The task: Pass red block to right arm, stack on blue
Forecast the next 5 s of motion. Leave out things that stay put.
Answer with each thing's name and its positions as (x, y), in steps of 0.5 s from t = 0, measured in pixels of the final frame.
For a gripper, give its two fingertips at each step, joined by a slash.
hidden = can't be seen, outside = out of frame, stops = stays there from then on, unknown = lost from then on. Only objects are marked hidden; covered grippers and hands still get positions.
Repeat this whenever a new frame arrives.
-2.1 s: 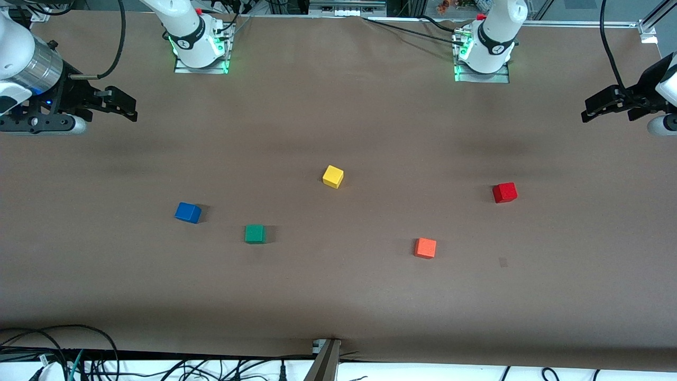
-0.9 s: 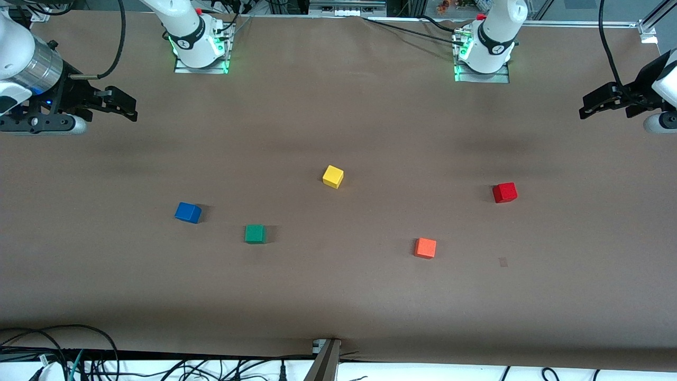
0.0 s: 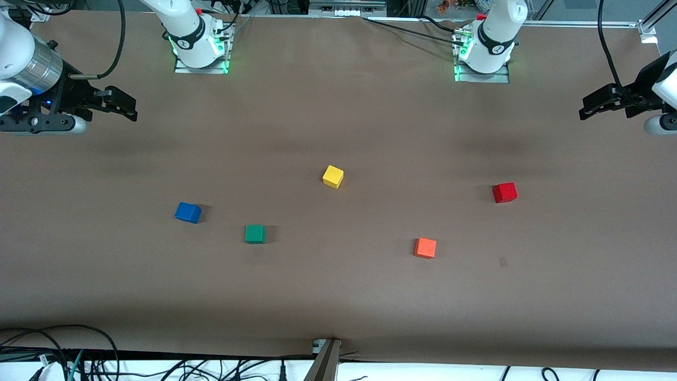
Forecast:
robot's left gripper: (582, 115)/(625, 113) (578, 116)/(620, 115) (575, 120)/(617, 119) (569, 133)/(610, 132) (550, 147)/(588, 146) (544, 152)/(581, 150) (530, 161)/(564, 159) (514, 175)/(545, 173) (503, 191)/(532, 189) (497, 198)/(525, 196) (494, 197)/(520, 196)

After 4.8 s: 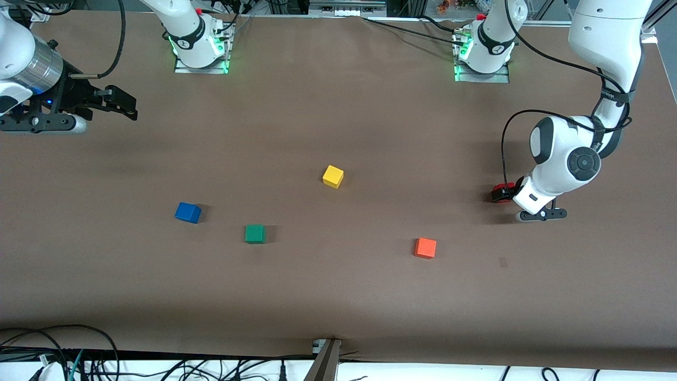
red block: (505, 193) (505, 193) (505, 193) (504, 193) (504, 192) (504, 192) (496, 193) (469, 195) (435, 190) (405, 184) (375, 177)
robot's left gripper: (495, 199)/(522, 197) (492, 197)/(515, 196) (495, 197)/(511, 197) (497, 197)/(513, 198) (508, 195)/(525, 196) (505, 193)/(523, 200) (485, 187)/(499, 200) (468, 189)/(475, 207) (426, 178)/(427, 199) (370, 160)/(368, 183) (363, 162)/(362, 185)
robot's right gripper: (93, 117)/(134, 117) (93, 117)/(134, 117) (93, 117)/(134, 117) (93, 117)/(134, 117) (92, 117)/(133, 117) (93, 117)/(132, 117) (158, 129)/(188, 126) (249, 166)/(264, 169) (302, 176)/(311, 184) (334, 180)/(339, 185) (338, 182)/(340, 187)

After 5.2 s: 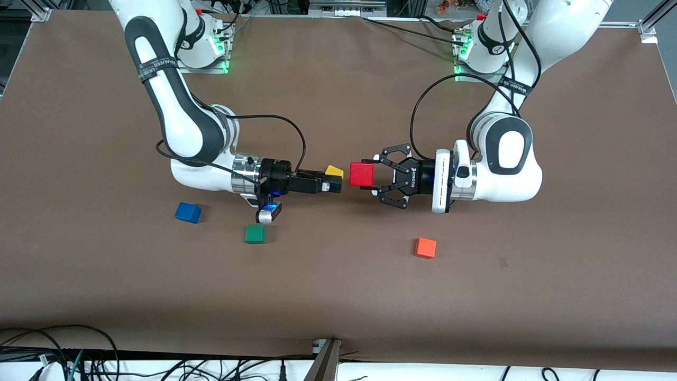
red block: (362, 175) (356, 175) (352, 176) (350, 178) (345, 180) (322, 191) (288, 203) (245, 207) (200, 207) (178, 210) (177, 208)
robot's left gripper: (362, 163)/(361, 186) (352, 163)/(351, 186) (352, 166)/(351, 189) (359, 167)/(359, 200) (416, 186)/(418, 226) (475, 182)/(474, 220) (527, 172)/(534, 210) (559, 146)/(583, 178) (551, 130)/(588, 153) (538, 129)/(581, 144) (573, 152)/(617, 159)
robot's right gripper: (342, 181)/(342, 187) (354, 172)/(356, 178) (360, 174)/(362, 178) (359, 176)/(361, 180) (352, 178)/(357, 180) (324, 191)/(334, 190) (285, 204)/(299, 202) (237, 212)/(255, 209) (190, 208)/(209, 205) (169, 214)/(187, 212) (167, 210)/(185, 209)

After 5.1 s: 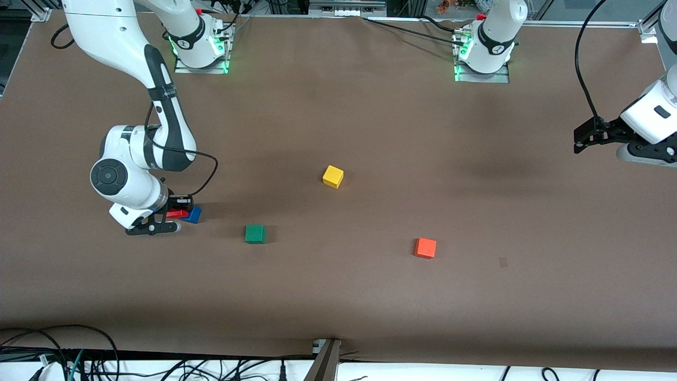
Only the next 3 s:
robot's left gripper: (577, 150)/(620, 156) (573, 145)/(617, 151) (573, 143)/(617, 149) (572, 129)/(615, 131) stops
robot's right gripper: (168, 210)/(186, 209) (161, 209)/(191, 208) (151, 205)/(182, 203) (110, 182)/(149, 179) (84, 148)/(126, 148) (82, 127)/(123, 130) (59, 118)/(100, 123)

